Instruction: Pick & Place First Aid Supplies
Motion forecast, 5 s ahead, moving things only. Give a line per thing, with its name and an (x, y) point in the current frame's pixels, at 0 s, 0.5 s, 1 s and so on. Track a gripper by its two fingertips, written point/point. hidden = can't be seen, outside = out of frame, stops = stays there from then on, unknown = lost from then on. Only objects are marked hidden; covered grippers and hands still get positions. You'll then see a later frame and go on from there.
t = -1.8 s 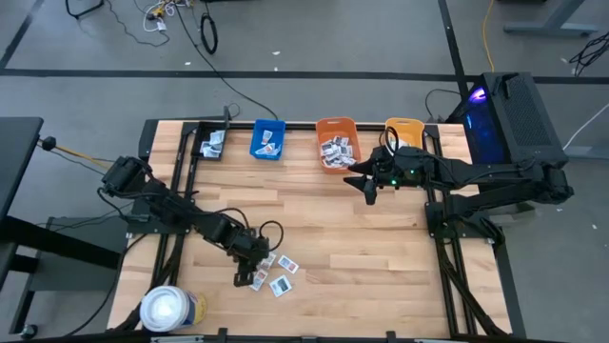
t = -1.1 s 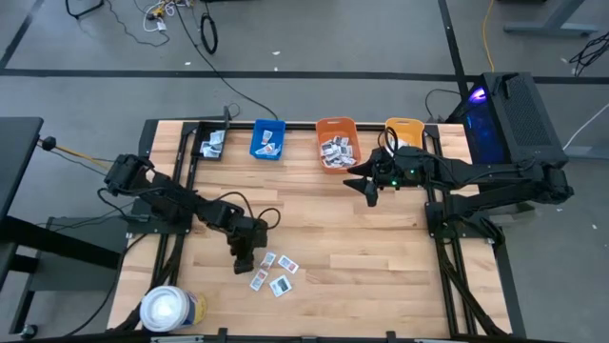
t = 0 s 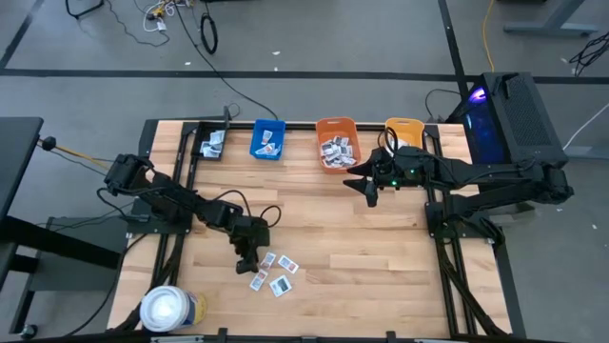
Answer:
robot's left gripper: (258, 262)/(258, 273) (261, 263)/(262, 273) (260, 265)/(262, 272) (260, 263)/(265, 269) (268, 263)/(273, 268) (275, 249)/(280, 258) (268, 242)/(278, 249) (258, 241)/(266, 251) (264, 241)/(275, 253) (262, 255)/(277, 263) (264, 262)/(278, 269)
robot's right gripper: (343, 182)/(347, 171) (343, 180)/(348, 170) (344, 180)/(348, 170) (344, 180)/(348, 170) (345, 184)/(348, 173) (363, 192)/(366, 179) (370, 196)/(373, 183) (370, 197)/(372, 185) (370, 197)/(373, 185) (369, 196)/(372, 184) (365, 193)/(368, 181)

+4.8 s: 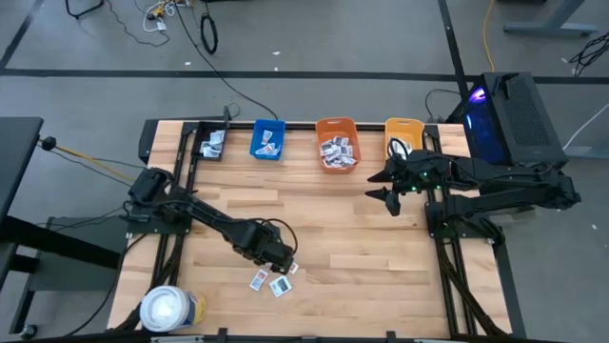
small white first-aid packet: hidden (269, 263) (269, 263) (269, 263) (269, 263) hidden hidden (292, 216) (284, 169) (272, 141) (266, 137)
robot's left gripper: (262, 258)/(277, 265) (262, 262)/(276, 269) (263, 261)/(275, 267) (263, 261)/(275, 267) (264, 261)/(272, 265) (267, 260)/(274, 264) (270, 246)/(277, 251) (275, 209)/(282, 214) (268, 162)/(274, 167) (262, 130)/(268, 134) (264, 121)/(272, 127)
robot's right gripper: (365, 193)/(368, 181) (365, 193)/(368, 181) (365, 193)/(367, 181) (365, 194)/(367, 181) (365, 194)/(367, 182) (365, 194)/(367, 182) (363, 193)/(365, 180) (363, 192)/(365, 180) (363, 192)/(365, 180) (359, 183)/(361, 172) (355, 178)/(360, 169)

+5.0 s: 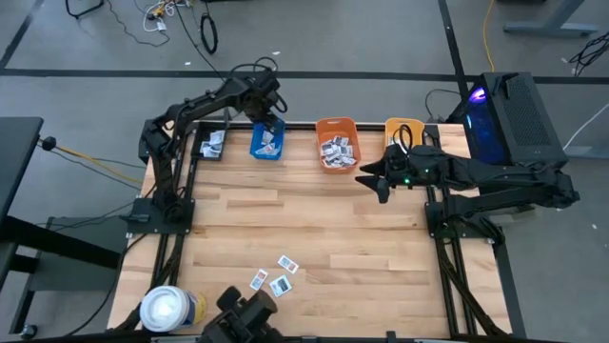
robot's left gripper: (264, 121)/(272, 127) (263, 127)/(274, 136) (279, 143)/(288, 156) (299, 178)/(303, 194) (275, 205)/(277, 221) (258, 243)/(256, 262) (249, 250)/(247, 270) (244, 260)/(248, 277) (246, 276)/(253, 291) (256, 272)/(263, 283) (266, 284)/(272, 295)
robot's right gripper: (355, 178)/(360, 169) (355, 178)/(359, 169) (355, 180)/(360, 170) (355, 180)/(359, 169) (357, 189)/(360, 178) (352, 215)/(353, 202) (341, 242)/(341, 227) (342, 251)/(342, 236) stops

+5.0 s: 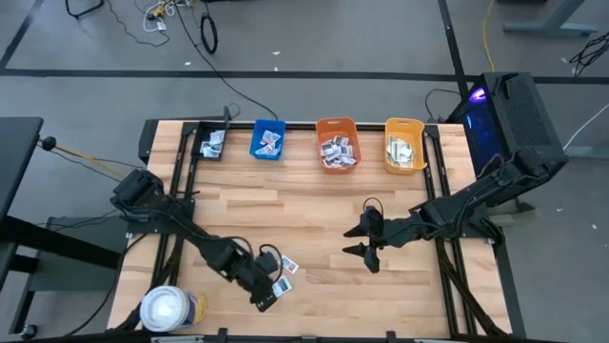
small white first-aid packet: hidden (259, 279) (259, 279) (259, 279) (259, 279) (259, 279) (259, 279) hidden hidden (271, 250) (269, 209)
robot's left gripper: (266, 284)/(272, 295) (267, 286)/(277, 296) (256, 271)/(269, 282) (253, 276)/(271, 288) (249, 271)/(266, 282) (252, 275)/(264, 284) (255, 277)/(262, 282) (256, 278)/(261, 282) (257, 275)/(262, 280) (264, 235)/(269, 239) (265, 191)/(269, 197)

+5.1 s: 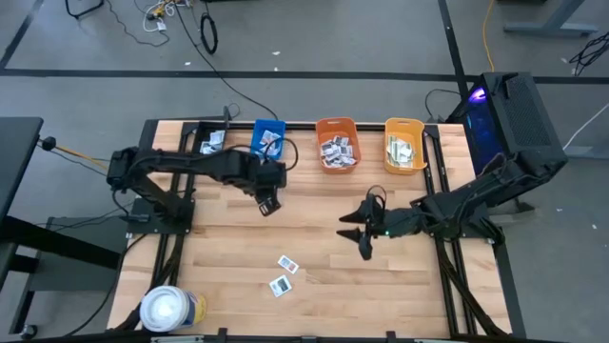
small white first-aid packet: (267, 205) (267, 188) (269, 163) (267, 136) (264, 140) (266, 143) hidden hidden (269, 142) stops
robot's left gripper: (265, 187)/(269, 193) (264, 171)/(267, 177) (265, 148)/(269, 154) (263, 119)/(268, 122) (264, 129)/(269, 132) (266, 131)/(273, 135) (257, 140)/(271, 149) (272, 165)/(281, 181) (284, 218)/(282, 240) (289, 247)/(278, 267) (290, 253)/(279, 271)
robot's right gripper: (337, 234)/(339, 221) (349, 201)/(349, 200) (366, 174)/(366, 174) (366, 168)/(367, 168) (367, 159)/(367, 159) (366, 157)/(366, 157) (366, 158)/(366, 157) (362, 169)/(362, 168) (364, 185)/(364, 185) stops

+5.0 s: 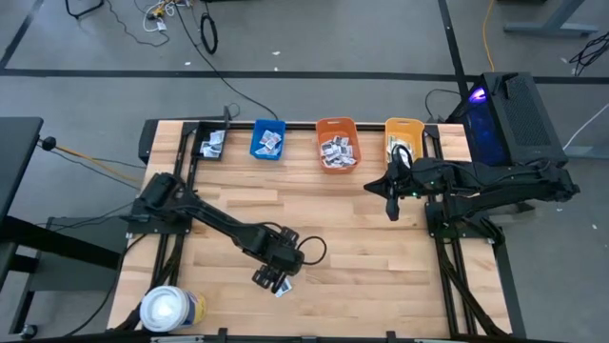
small white first-aid packet: hidden hidden hidden hidden hidden hidden hidden (276, 242) (276, 194) hidden hidden
robot's left gripper: (290, 253)/(279, 271) (293, 252)/(282, 270) (291, 256)/(281, 272) (288, 260)/(282, 269) (287, 261)/(283, 267) (288, 260)/(285, 266) (284, 250)/(280, 256) (286, 228)/(282, 235) (286, 179)/(285, 186) (274, 136)/(276, 142) (266, 115)/(271, 118)

